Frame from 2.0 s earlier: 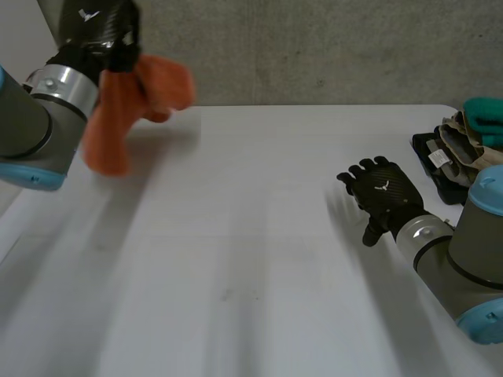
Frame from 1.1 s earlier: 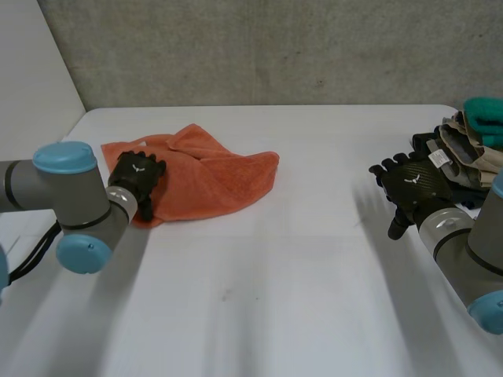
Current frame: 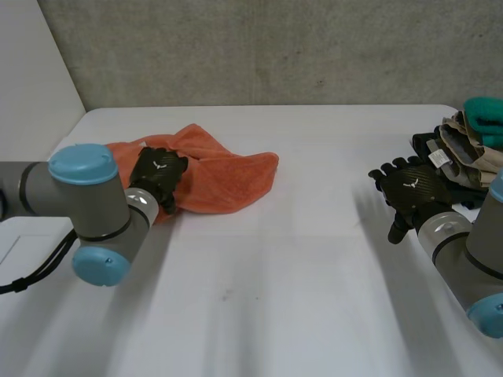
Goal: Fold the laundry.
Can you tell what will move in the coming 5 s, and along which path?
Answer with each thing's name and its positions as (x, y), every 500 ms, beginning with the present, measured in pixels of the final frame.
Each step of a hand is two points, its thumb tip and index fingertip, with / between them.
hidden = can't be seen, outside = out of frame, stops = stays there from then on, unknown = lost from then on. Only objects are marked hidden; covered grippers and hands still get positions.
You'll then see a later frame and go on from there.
orange towel: (189, 173) (210, 174) (261, 239) (285, 250) (296, 168) (285, 134) (241, 175) (207, 209) (215, 210) (232, 216) (240, 220)
left robot hand: (171, 210)/(184, 167) (194, 166)/(208, 129) (207, 194)/(220, 126) (191, 233)/(197, 158) (186, 132)/(189, 90) (183, 103)/(189, 76) (184, 181)/(200, 144) (185, 247)/(209, 202) (180, 247)/(201, 206) (185, 241)/(207, 183) (150, 301)/(174, 230)
right robot hand: (393, 240)/(370, 174) (396, 239)/(374, 172) (402, 239)/(383, 169) (366, 273)/(351, 208) (370, 159)/(359, 122) (356, 113)/(342, 87) (317, 169)/(289, 129) (279, 211)/(244, 169) (319, 181)/(294, 156) (351, 196)/(330, 170) (351, 220)/(334, 194)

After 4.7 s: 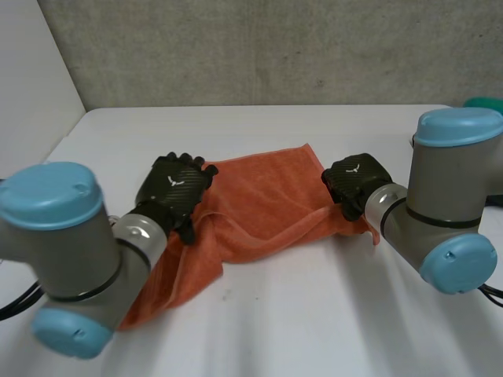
orange towel: (240, 220) (240, 220) (245, 198) (250, 177) (206, 141) (161, 116) (164, 145) (181, 167) (200, 199) (211, 201) (205, 154)
left robot hand: (189, 240)/(215, 170) (123, 341)/(147, 269) (83, 245)/(98, 193) (43, 149)/(49, 117) outside outside (88, 57)/(94, 30) (89, 54)/(94, 24) (95, 80)/(99, 56) (82, 68)/(88, 50) (50, 11)/(61, 0)
right robot hand: (349, 216)/(330, 191) (353, 222)/(336, 196) (409, 189)/(389, 165) (465, 156)/(441, 134) outside outside (312, 135)/(279, 78) (225, 213)/(199, 178) (243, 263)/(212, 212) (273, 271)/(238, 212) (319, 201)/(286, 153)

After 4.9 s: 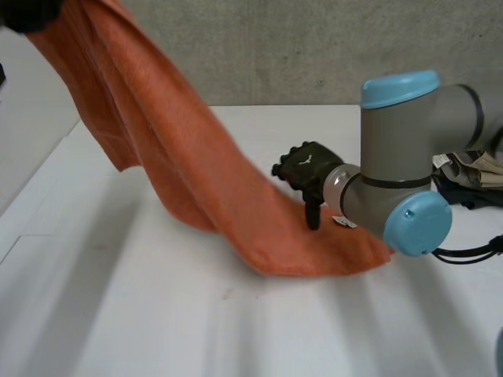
orange towel: (208, 165) (193, 110) (236, 106) (265, 191) (271, 208) (265, 166) (254, 97) (244, 27) (257, 181) (257, 208) (271, 208)
left robot hand: (47, 12)/(59, 0) (63, 6)/(71, 0) (96, 108)/(99, 88) (116, 163)/(119, 144) (119, 174)/(123, 156) outside outside outside (90, 263)/(105, 232) (105, 215)/(120, 184) (142, 176)/(156, 130)
right robot hand: (314, 226)/(275, 171) (340, 102)/(332, 79) (360, 108)/(349, 85) (403, 184)/(390, 142) (396, 207)/(390, 176) outside outside outside (437, 243)/(413, 214) (415, 197)/(399, 172) (387, 161)/(379, 128)

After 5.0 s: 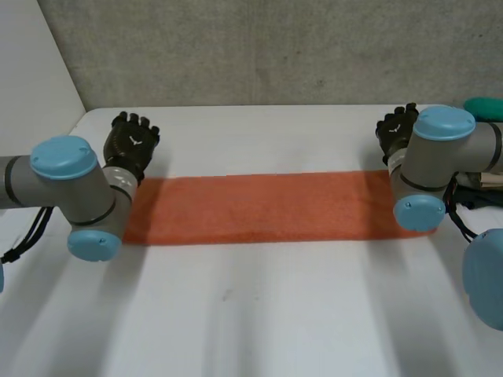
orange towel: (271, 208) (271, 208) (279, 209) (308, 218) (253, 216) (256, 219) (249, 225) (251, 226) (250, 226) (248, 226) (241, 220)
left robot hand: (142, 176)/(156, 130) (138, 206)/(153, 134) (142, 208)/(159, 137) (136, 198)/(150, 122) (152, 196)/(167, 119) (213, 209)/(235, 136) (174, 191)/(189, 114) (213, 238)/(229, 167) (236, 237)/(271, 162) (250, 220)/(308, 138) (249, 217)/(313, 135)
right robot hand: (387, 161)/(379, 128) (417, 247)/(401, 200) (444, 226)/(433, 204) (433, 198)/(415, 172) (238, 252)/(196, 208) (306, 248)/(282, 192) (249, 272)/(203, 217) (272, 251)/(246, 192) (278, 258)/(253, 200) (274, 273)/(244, 220) (265, 252)/(237, 208)

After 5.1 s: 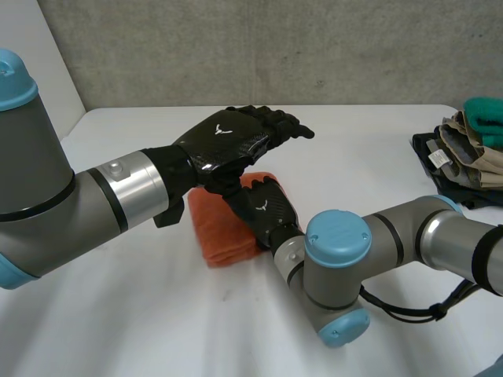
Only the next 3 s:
orange towel: (240, 218) (307, 86) (479, 112) (482, 116) (483, 119) hidden (483, 119)
left robot hand: (248, 217)/(312, 135) (244, 185)/(307, 90) (248, 190)/(312, 94) (265, 176)/(332, 67) (236, 144)/(294, 36) (58, 98)/(67, 37) (11, 254)/(23, 185)
right robot hand: (263, 246)/(236, 204) (326, 82)/(309, 43) outside outside outside (354, 107)/(348, 25) (325, 204)/(298, 127)

